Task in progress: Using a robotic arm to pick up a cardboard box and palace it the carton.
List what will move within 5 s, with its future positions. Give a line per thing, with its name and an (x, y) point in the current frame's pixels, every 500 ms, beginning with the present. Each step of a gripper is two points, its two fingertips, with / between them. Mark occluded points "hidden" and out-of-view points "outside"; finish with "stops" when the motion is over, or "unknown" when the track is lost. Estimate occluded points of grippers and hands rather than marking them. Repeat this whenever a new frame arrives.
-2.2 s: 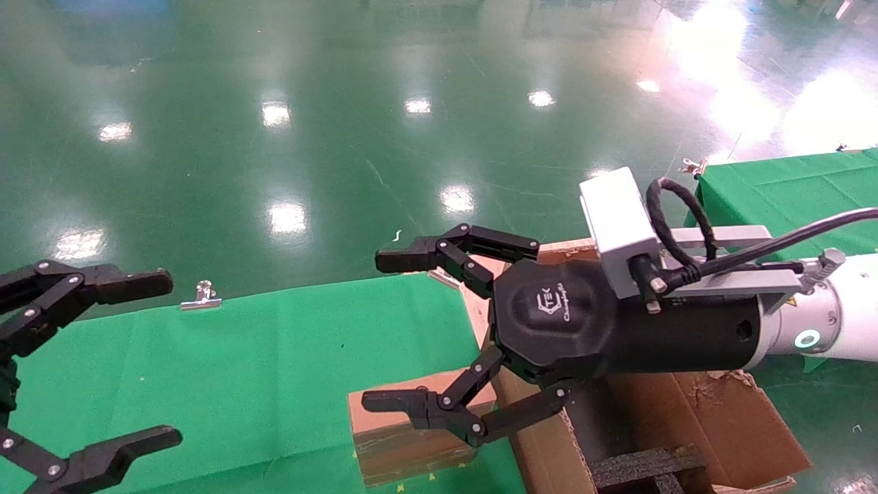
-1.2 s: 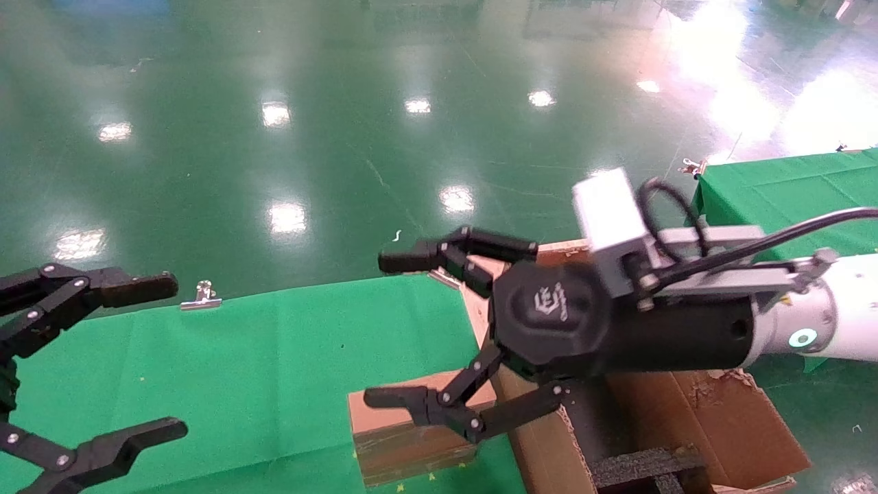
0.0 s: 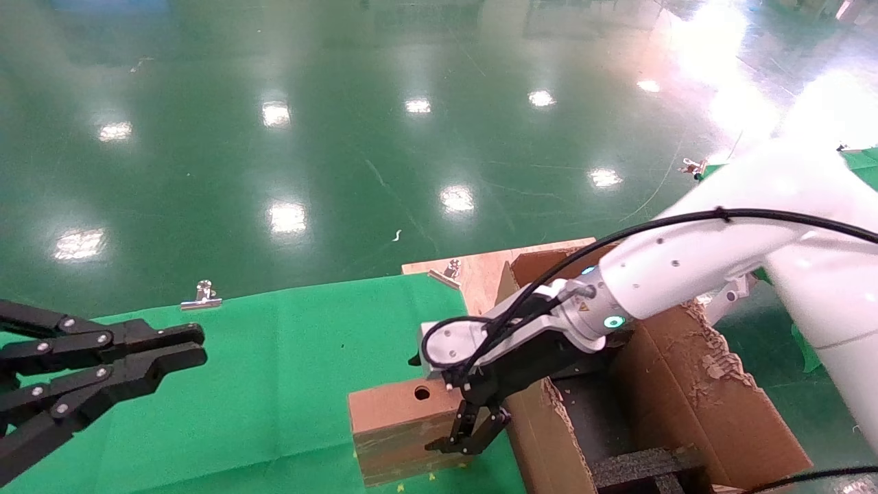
small brown cardboard box: (423, 425) (423, 425) (423, 425) (424, 432) (416, 381) (431, 266) (521, 218) (650, 278) (695, 323) (687, 334) (696, 338)
robot's left gripper: (97, 389)/(96, 364) (98, 380)/(97, 371) (96, 393)/(95, 359) (84, 428)/(81, 335) (63, 458)/(63, 319) (56, 466)/(57, 316) stops
robot's right gripper: (429, 440)/(416, 372) (437, 445)/(417, 382) (433, 443)/(416, 386) (426, 433)/(416, 398) (415, 370)/(412, 354) (428, 227)/(426, 212) (520, 189)/(520, 176) (661, 246)/(663, 236) (696, 310)/(699, 301) (689, 313)/(692, 304) (704, 314)/(710, 309)

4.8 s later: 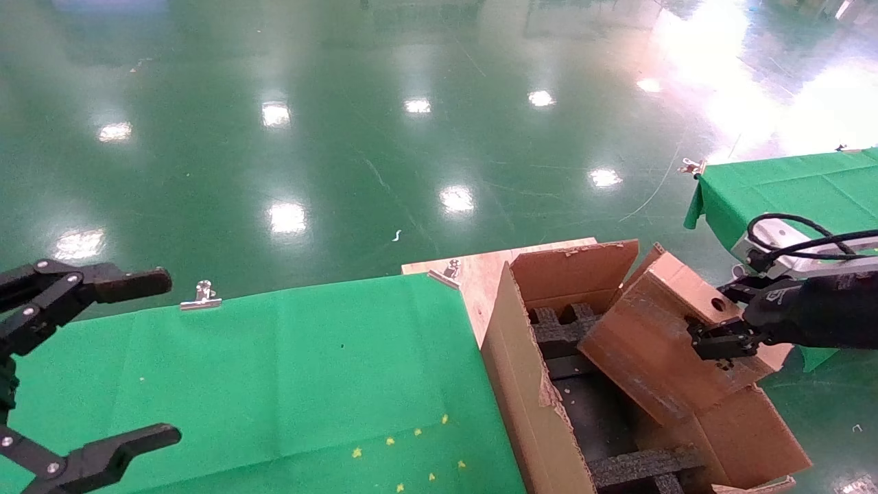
small brown cardboard box: (682, 340) (702, 346) (699, 357) (693, 357) (685, 369) (676, 381) (666, 394) (662, 400) (654, 401) (644, 401) (637, 401)
robot's right gripper: (694, 315)/(699, 308) (713, 319)/(720, 315) (703, 335)/(711, 333) (709, 323)/(717, 321) (697, 342)/(704, 340) (675, 368)/(682, 366) (660, 394)/(667, 391) (657, 405)/(664, 403) (657, 400)/(668, 397) (656, 386)/(682, 377) (625, 326)/(666, 311)

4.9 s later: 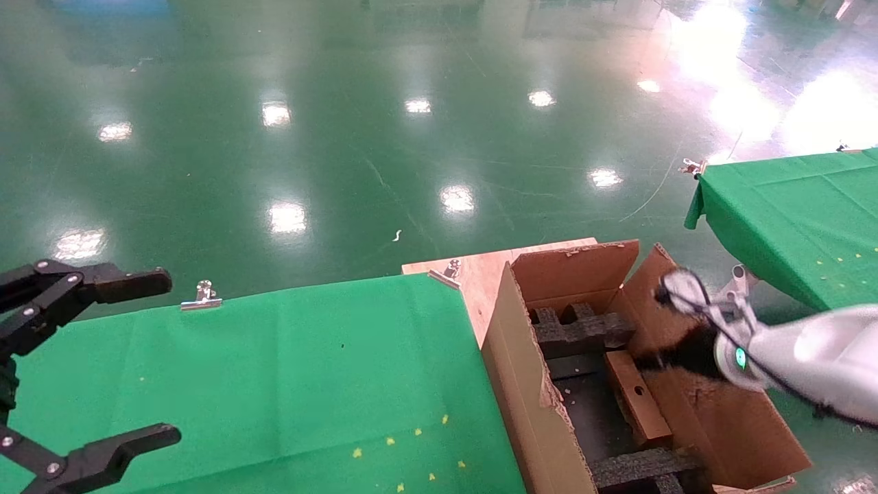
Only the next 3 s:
robot's right gripper: (636, 345)/(674, 331) (577, 250)/(620, 230) (544, 216)/(588, 192) (515, 250)/(554, 223) (459, 301)/(490, 261) (408, 343)/(430, 284) (376, 377)/(388, 284)

